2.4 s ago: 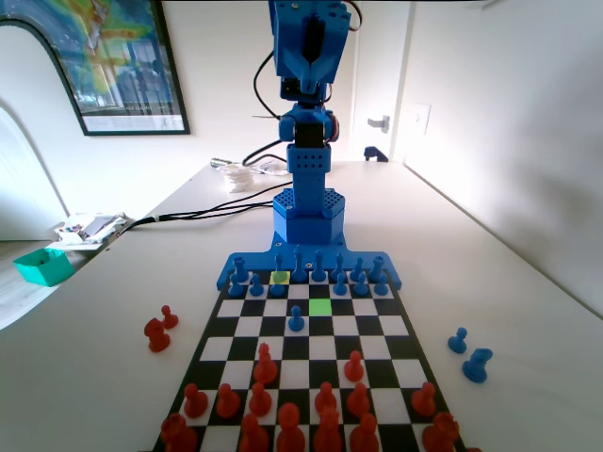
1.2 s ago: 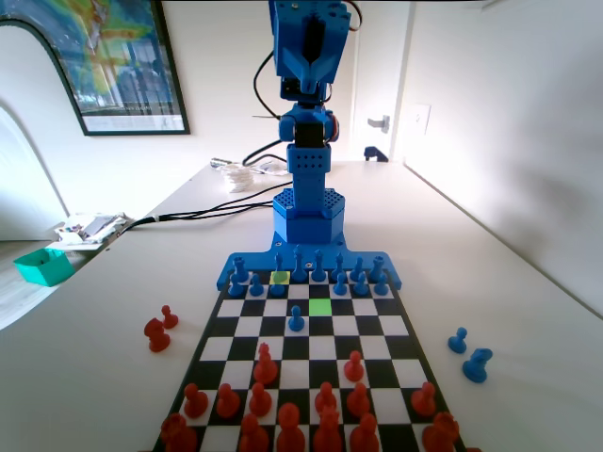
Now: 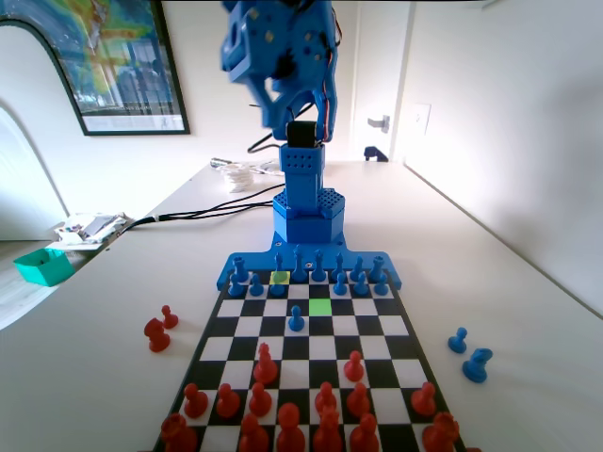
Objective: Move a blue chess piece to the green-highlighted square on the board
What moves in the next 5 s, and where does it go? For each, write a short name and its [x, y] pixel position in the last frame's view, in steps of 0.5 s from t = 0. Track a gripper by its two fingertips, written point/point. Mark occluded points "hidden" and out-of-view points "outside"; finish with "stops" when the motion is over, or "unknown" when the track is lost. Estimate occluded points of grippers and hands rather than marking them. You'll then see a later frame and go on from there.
blue chess bishop: [279, 268] [279, 268] [279, 268] [279, 268] [279, 268] [279, 268] [279, 268] [279, 268] [278, 267] [274, 253] [267, 222]
gripper: [264, 159]/[264, 159] [264, 214]/[264, 214] [258, 248]/[258, 248] [263, 269]/[272, 262] [270, 275]/[279, 267] [275, 277]/[283, 270] [275, 281]/[283, 274] [277, 285]/[282, 280] [275, 286]/[277, 285] [275, 272]/[277, 271] [265, 240]/[267, 238]

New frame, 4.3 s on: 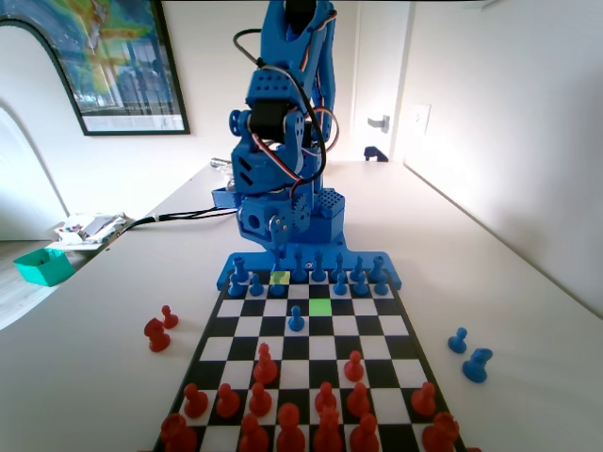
blue chess bishop: [277, 266] [270, 235] [288, 229] [301, 269] [311, 286] [316, 292] [319, 298] stops
gripper: [276, 279]/[277, 278] [265, 258]/[267, 257] [282, 234]/[285, 233] [299, 286]/[302, 285] [309, 302]/[312, 302] [314, 307]/[317, 306] [314, 309]/[324, 307] [311, 293]/[328, 288] [296, 220]/[297, 219] [290, 138]/[290, 138] [297, 143]/[297, 143]

